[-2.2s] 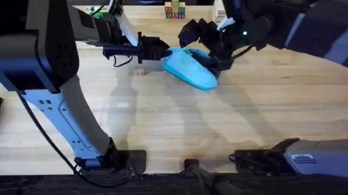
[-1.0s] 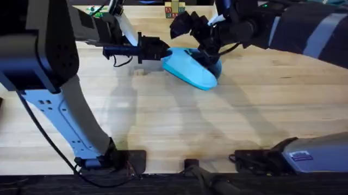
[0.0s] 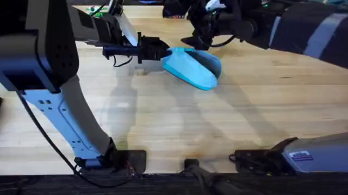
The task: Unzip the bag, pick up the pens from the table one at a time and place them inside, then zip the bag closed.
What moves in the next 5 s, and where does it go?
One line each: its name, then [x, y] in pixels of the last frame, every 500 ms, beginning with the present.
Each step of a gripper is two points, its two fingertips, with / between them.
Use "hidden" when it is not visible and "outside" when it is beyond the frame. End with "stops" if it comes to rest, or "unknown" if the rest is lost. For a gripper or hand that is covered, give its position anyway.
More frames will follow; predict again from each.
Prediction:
robot's right gripper: [167, 15]/[183, 38] outside/[183, 17] outside/[195, 17] [186, 28]/[214, 29] [195, 33]/[223, 20] [195, 38]/[222, 20] [179, 43]/[200, 20] [175, 57]/[188, 31] [177, 62]/[184, 36] [178, 63]/[183, 36] [175, 68]/[179, 44]

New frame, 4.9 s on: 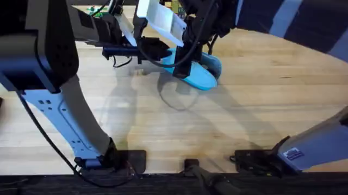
robot's right gripper: [176, 69]/[180, 45] [175, 65]/[179, 46] [175, 64]/[178, 48] [175, 53]/[176, 49] [176, 51]/[176, 51] [182, 50]/[182, 50] [193, 55]/[193, 55] [213, 63]/[213, 63] [233, 66]/[233, 66] [239, 67]/[239, 67] [248, 59]/[248, 59]

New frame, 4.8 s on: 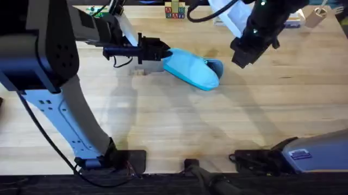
robot's right gripper: [244, 62]/[244, 62] [260, 59]/[260, 58] [250, 82]/[278, 65] [220, 57]/[246, 63] [206, 54]/[224, 68] [201, 57]/[213, 75] [194, 49]/[205, 68] [193, 35]/[203, 54] [199, 15]/[209, 37] [201, 14]/[211, 33] [217, 28]/[235, 48]

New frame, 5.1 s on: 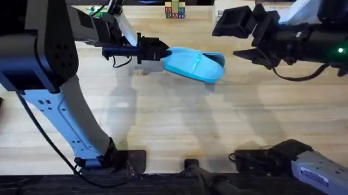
robot's right gripper: [216, 32]/[236, 50] [209, 53]/[236, 66] [211, 53]/[238, 66] [206, 60]/[234, 73] [186, 55]/[216, 66] [185, 63]/[213, 71] [187, 57]/[213, 65] [190, 49]/[214, 60] [190, 52]/[211, 60] [191, 55]/[208, 61] [194, 56]/[205, 60]

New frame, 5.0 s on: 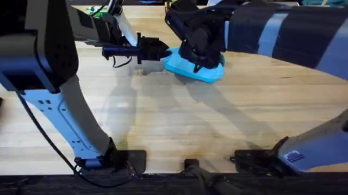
robot's right gripper: [194, 56]/[205, 60] [198, 56]/[204, 58] [201, 57]/[201, 57] [199, 49]/[199, 49] [210, 54]/[210, 54] [222, 60]/[222, 60] [231, 62]/[231, 62] [253, 62]/[253, 62] [254, 62]/[254, 63] [265, 49]/[265, 49] [270, 38]/[275, 39]

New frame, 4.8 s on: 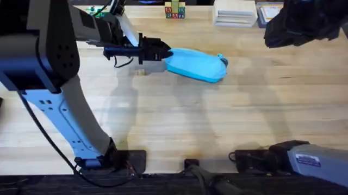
robot's right gripper: [271, 42]/[271, 42] [247, 36]/[284, 40] [244, 33]/[281, 42] [231, 30]/[265, 39] [216, 35]/[246, 43] [214, 46]/[241, 52] [209, 46]/[234, 51] [210, 49]/[235, 54] [210, 54]/[231, 58] [215, 57]/[229, 59] [223, 58]/[223, 58]

